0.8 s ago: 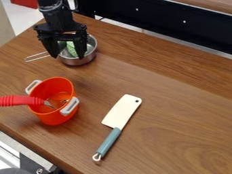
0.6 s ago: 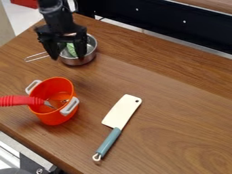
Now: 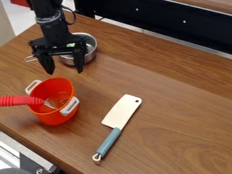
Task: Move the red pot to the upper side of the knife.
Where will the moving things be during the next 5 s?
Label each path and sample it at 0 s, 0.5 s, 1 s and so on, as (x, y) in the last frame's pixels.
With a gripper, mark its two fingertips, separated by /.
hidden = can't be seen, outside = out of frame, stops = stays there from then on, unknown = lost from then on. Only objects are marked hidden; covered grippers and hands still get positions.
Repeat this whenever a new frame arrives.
red pot with gray handles: (53, 101) (53, 101) (53, 101) (56, 101) (60, 96) (66, 85) (72, 74) (96, 71) (121, 69) (126, 67) (129, 65)
red-handled metal fork: (30, 101) (30, 101) (30, 101) (32, 99) (38, 94) (44, 81) (50, 68) (77, 65) (104, 64) (111, 63) (114, 61)
black robot gripper: (51, 74)/(80, 73) (64, 91)/(97, 88) (64, 96)/(96, 92) (71, 101)/(94, 99) (78, 97)/(86, 96) (84, 87)/(92, 85) (90, 76)/(98, 74) (111, 73)/(120, 70) (135, 72)/(142, 68) (141, 69)/(149, 65) (144, 66)/(152, 62)

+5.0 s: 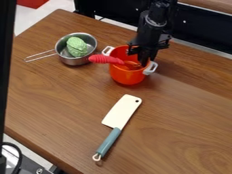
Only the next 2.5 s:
black robot gripper: (144, 66)/(152, 62) (142, 67)/(154, 65) (138, 68)/(158, 65) (132, 57)/(157, 52) (102, 49)/(129, 44) (74, 44)/(102, 40)

